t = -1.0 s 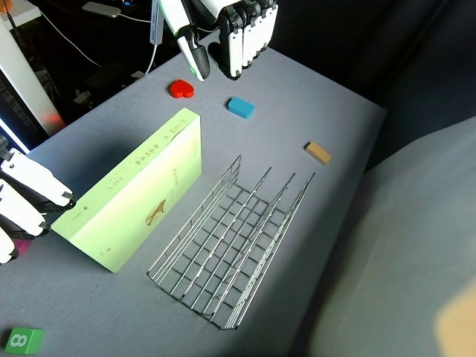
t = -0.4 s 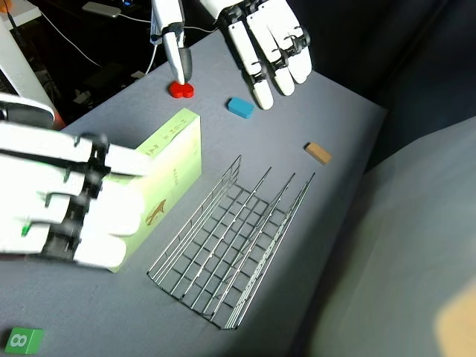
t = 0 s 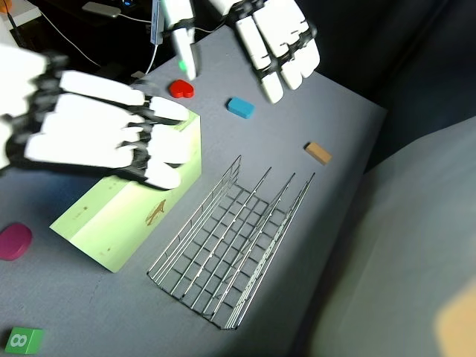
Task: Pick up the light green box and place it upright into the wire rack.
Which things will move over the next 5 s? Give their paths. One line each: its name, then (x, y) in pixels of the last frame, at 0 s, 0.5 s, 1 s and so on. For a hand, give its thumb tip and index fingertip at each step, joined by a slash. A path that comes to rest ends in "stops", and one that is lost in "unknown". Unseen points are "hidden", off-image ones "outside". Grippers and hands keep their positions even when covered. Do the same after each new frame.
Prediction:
light green box: (134, 191) (134, 191) (134, 191) (134, 191) (134, 191) (126, 187) (119, 171) (145, 163) (185, 167) (197, 179) (205, 193)
left robot hand: (97, 123)/(188, 115) (112, 141)/(201, 145) (119, 147)/(209, 141) (122, 150)/(207, 151) (127, 153)/(202, 160) (130, 156)/(180, 160) (128, 141)/(179, 144) (158, 110)/(218, 114) (203, 105)/(263, 109) (210, 125)/(266, 131) (213, 145)/(265, 153)
right robot hand: (192, 79)/(277, 102) (231, 65)/(306, 80) (237, 64)/(300, 85) (237, 65)/(300, 86) (237, 65)/(300, 87) (237, 65)/(300, 87) (238, 64)/(299, 86) (235, 64)/(295, 88) (231, 67)/(290, 93) (228, 69)/(288, 96) (224, 74)/(282, 103)

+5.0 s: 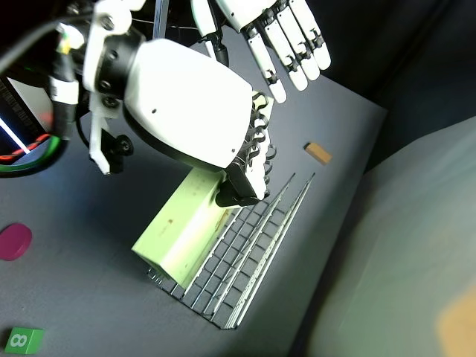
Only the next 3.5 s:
light green box: (205, 193) (203, 207) (200, 216) stops
left robot hand: (213, 145)/(265, 153) (208, 167)/(257, 175) (205, 178)/(253, 187) (202, 182)/(254, 193) (166, 175)/(232, 187) (130, 168)/(210, 182) (100, 164)/(181, 178) (79, 164)/(140, 178)
right robot hand: (224, 74)/(282, 103) (219, 79)/(277, 109) (216, 81)/(274, 112) (213, 83)/(270, 115) (201, 86)/(257, 121) (189, 90)/(245, 127) (182, 87)/(232, 124) (185, 75)/(219, 108)

